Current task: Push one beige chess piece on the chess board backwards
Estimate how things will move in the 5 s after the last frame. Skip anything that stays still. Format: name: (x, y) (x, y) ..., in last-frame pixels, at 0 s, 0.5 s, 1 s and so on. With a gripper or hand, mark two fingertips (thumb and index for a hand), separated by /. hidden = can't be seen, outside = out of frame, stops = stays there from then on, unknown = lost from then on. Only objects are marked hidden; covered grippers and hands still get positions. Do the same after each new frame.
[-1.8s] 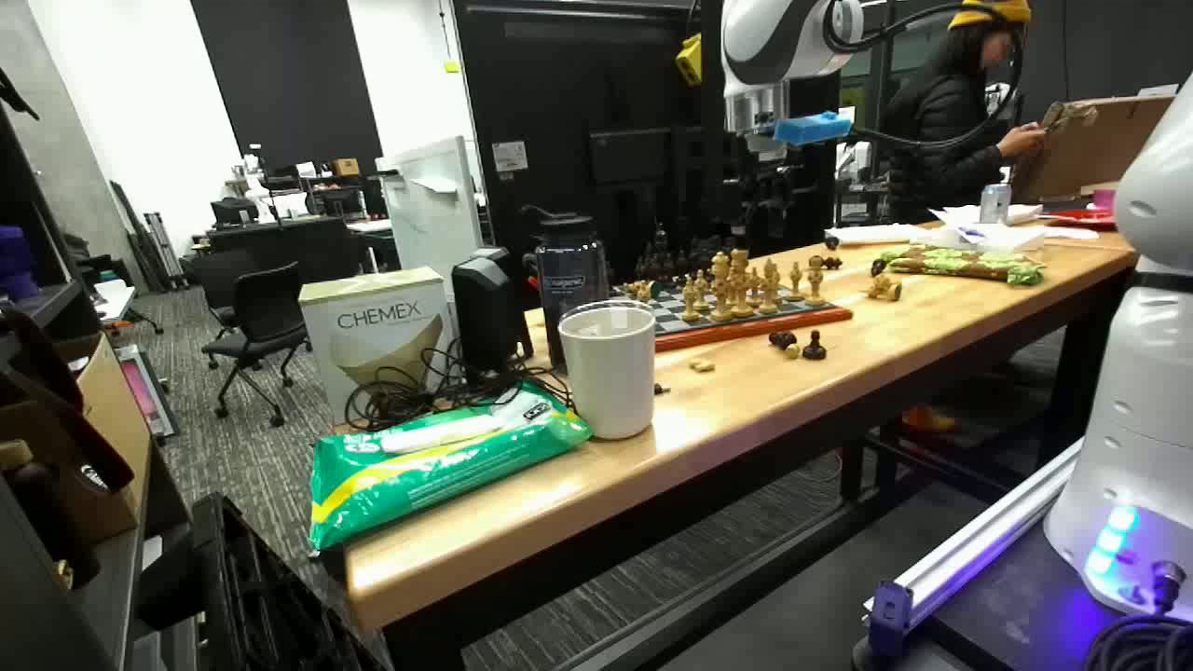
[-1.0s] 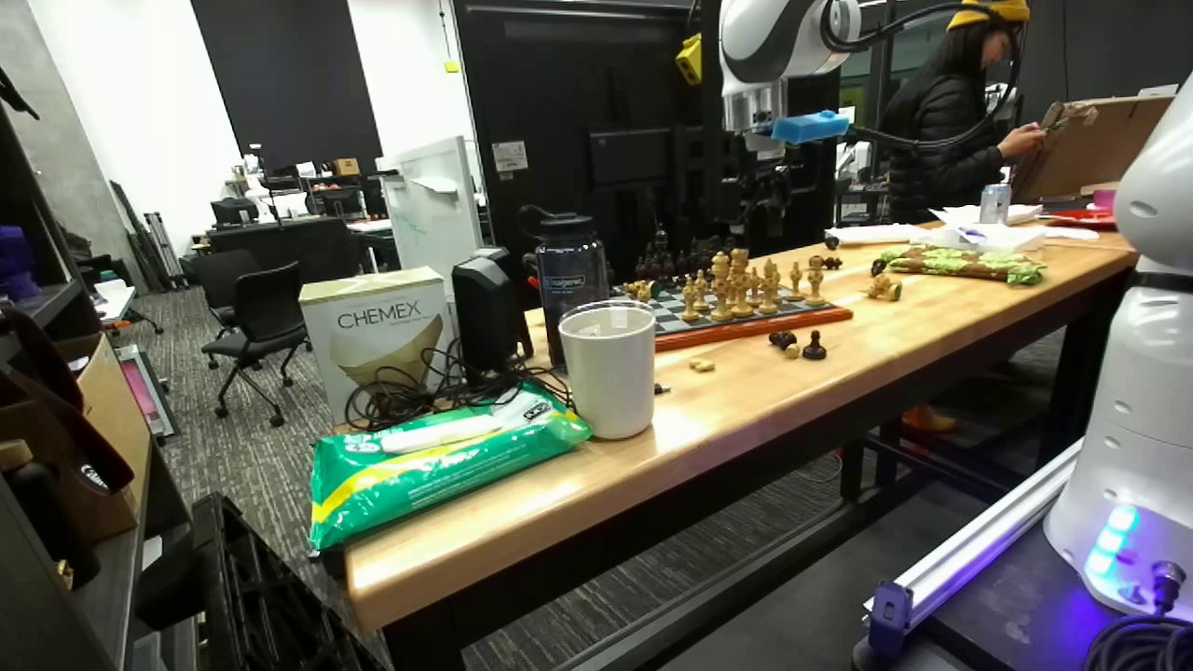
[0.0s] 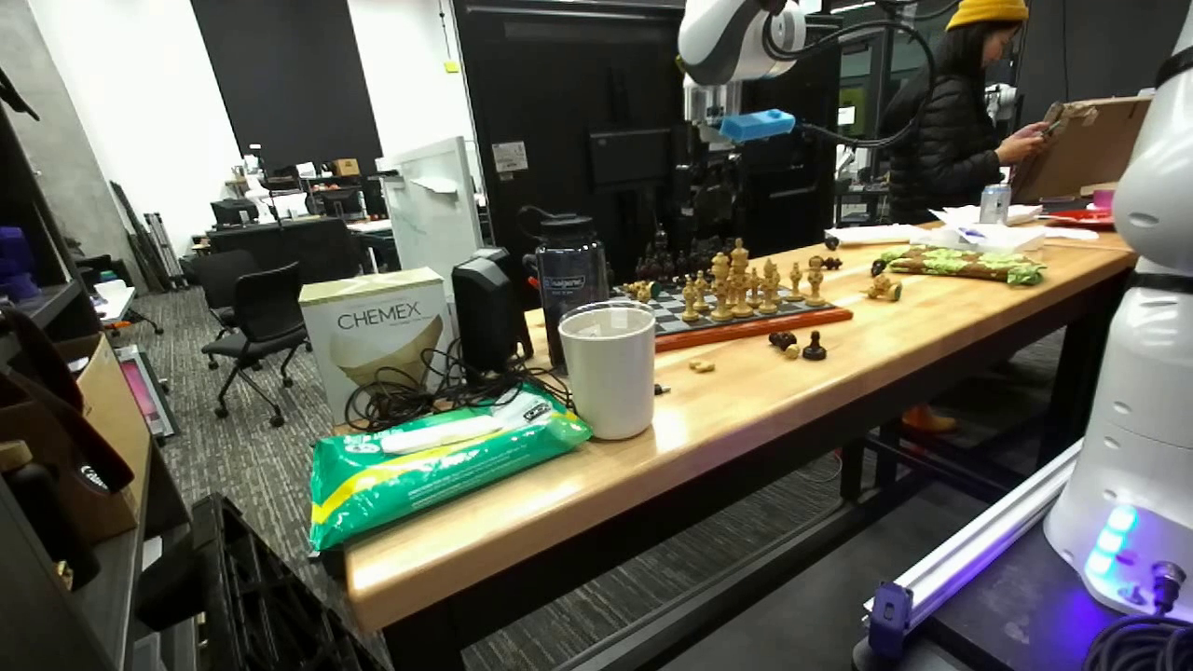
gripper: (724, 219)/(693, 230) (708, 234)/(677, 245) (712, 241)/(679, 251) (724, 256)/(689, 267) (733, 267)/(698, 278) (738, 272)/(702, 283) (737, 278)/(701, 289) stops

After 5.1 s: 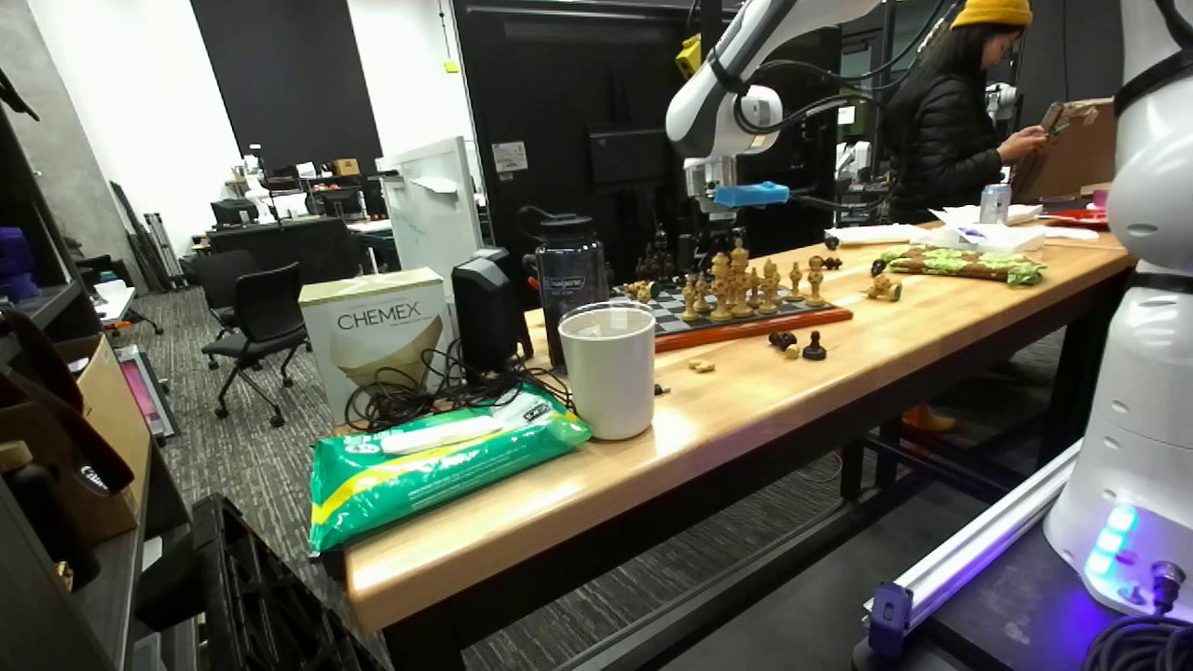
hand of the pair as seen, person in yellow beanie on the left: (1038, 129)/(1048, 134) (1038, 129)/(1048, 134) (1038, 129)/(1048, 134) (1040, 130)/(1048, 134) (1048, 161)/(1059, 166) (1058, 189)/(1071, 195) (1063, 193)/(1077, 198) (1064, 188)/(1078, 192) (1063, 180)/(1074, 185) (1057, 175)/(1070, 182) (1048, 171)/(1067, 181)

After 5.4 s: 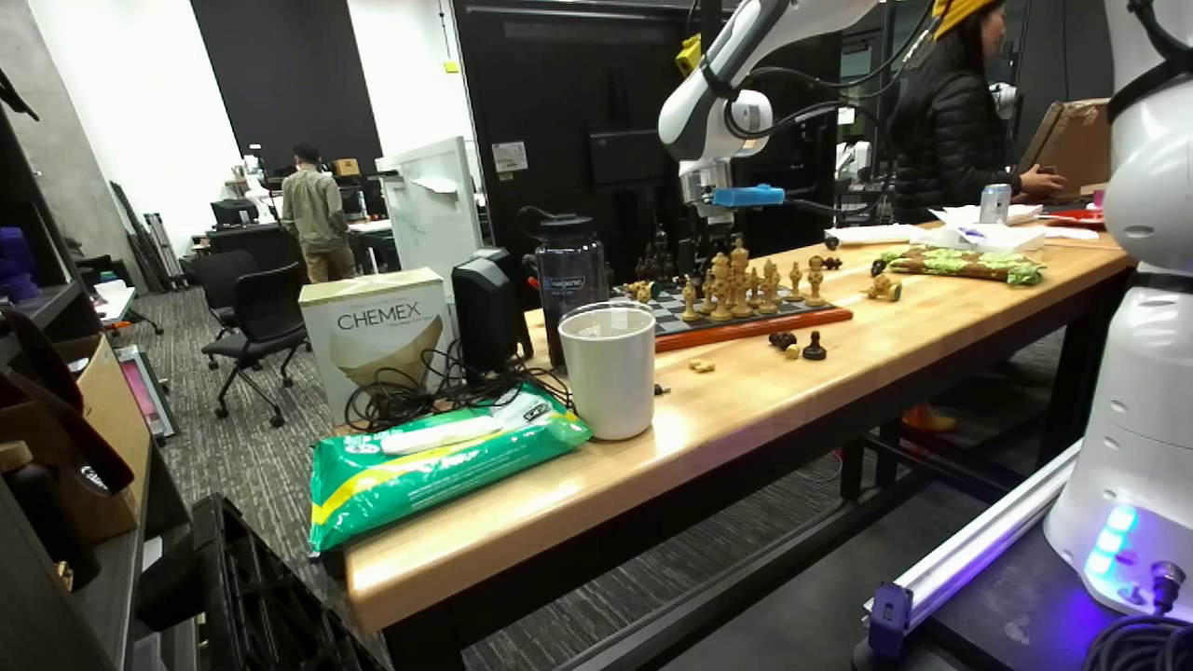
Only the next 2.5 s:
hand of the pair as seen, person in yellow beanie on the left: (1040, 168)/(1064, 181) (1053, 170)/(1073, 179) (1065, 172)/(1081, 178) stops
gripper: (735, 292)/(704, 300) (736, 292)/(704, 300) (737, 293)/(706, 300) (735, 289)/(703, 296) (727, 268)/(696, 275) (727, 225)/(694, 233)

